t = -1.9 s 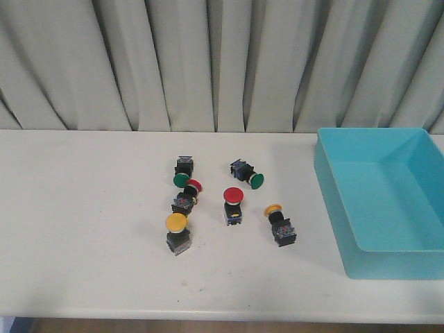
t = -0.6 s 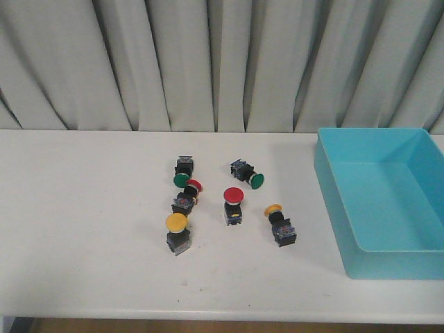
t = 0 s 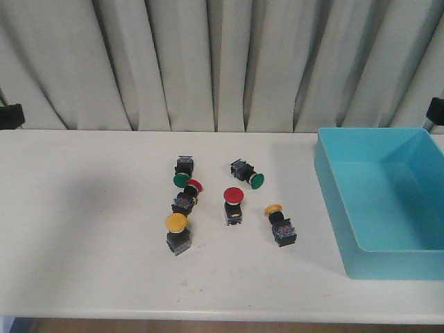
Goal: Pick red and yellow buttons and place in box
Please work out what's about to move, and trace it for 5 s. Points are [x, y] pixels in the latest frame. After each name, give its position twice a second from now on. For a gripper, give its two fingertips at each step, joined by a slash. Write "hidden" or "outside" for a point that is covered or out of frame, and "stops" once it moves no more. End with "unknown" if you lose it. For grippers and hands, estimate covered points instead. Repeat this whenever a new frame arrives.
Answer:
red push button: [233, 206] [233, 206] [233, 206] [233, 206] [233, 206] [233, 206] [233, 205] [234, 191] [238, 156] [249, 158] [264, 171]
robot's left gripper: outside [134, 84]/[173, 93] [236, 148]/[265, 159] [232, 181]/[257, 193] [222, 188]/[247, 200] [223, 190]/[249, 201] [224, 197]/[249, 209] [227, 198]/[241, 205] [227, 141]/[243, 144] [245, 144]/[263, 143] [255, 165]/[273, 161]
robot's right gripper: outside [376, 137]/[426, 129] [357, 162]/[404, 159] [353, 167]/[397, 165] [353, 166]/[396, 165] [352, 166]/[394, 166] [352, 166]/[393, 166] [352, 169]/[391, 167] [267, 227]/[295, 202] [250, 220]/[278, 192] [255, 202]/[286, 178]

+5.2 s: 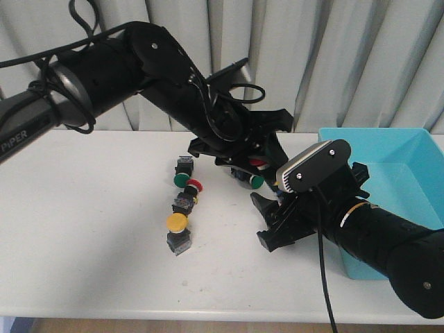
red push button: [271, 178] [280, 182] [288, 179] [341, 162] [387, 163] [354, 191] [350, 201] stops
robot's left gripper: [267, 172]/[286, 167] [275, 176]/[295, 172] [263, 158]/[290, 166] [206, 81]/[220, 93] [140, 70]/[140, 70] [145, 122]/[145, 122] [139, 113]/[148, 120] [133, 126]/[165, 146] [153, 187]/[181, 202] [165, 211]/[193, 224] [166, 220]/[191, 231]
robot's right gripper: [260, 197]/[291, 175] [268, 192]/[284, 181] [272, 195]/[285, 185] [329, 175]/[345, 170] [373, 175]/[388, 176] [343, 202]/[356, 203] [343, 169]/[371, 167] [376, 92]/[412, 87] [361, 110]/[403, 95] [351, 156]/[391, 142] [350, 155]/[390, 142]

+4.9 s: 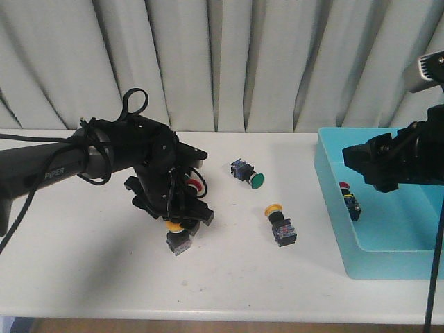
yellow push button: [178, 234] [176, 234] [229, 205] [284, 188] [290, 199] [293, 199] [297, 195] [348, 177] [407, 157] [390, 180] [380, 196]
robot's left gripper: [165, 219]/[192, 231] [168, 225]/[183, 232] [221, 192]/[237, 196] [276, 175]/[291, 174] [279, 194]/[295, 193] [280, 193]/[294, 195] [280, 194]/[302, 200] [250, 142]/[265, 150] [184, 122]/[184, 122] [173, 114]/[173, 114] [172, 118]/[172, 118]
robot's right gripper: [350, 155]/[390, 142] [349, 162]/[388, 148] [308, 213]/[339, 186] [284, 221]/[312, 188] [279, 222]/[304, 193] [283, 217]/[300, 197] [285, 220]/[301, 199] [330, 194]/[351, 181] [392, 166]/[416, 164] [378, 190]/[398, 191] [364, 202]/[382, 203]

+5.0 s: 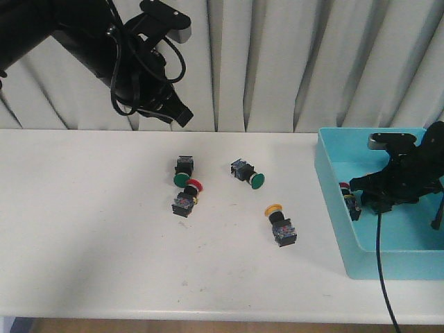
robot's left gripper: [172, 118]/[172, 118] [172, 117]/[172, 117] [174, 114]/[174, 114] [184, 113]/[184, 113] [184, 112]/[184, 112] [184, 112]/[184, 112] [164, 100]/[164, 100] [21, 169]/[21, 169] outside outside outside
robot's right gripper: [364, 202]/[382, 202] [371, 155]/[399, 155] [416, 41]/[441, 40] outside outside stops

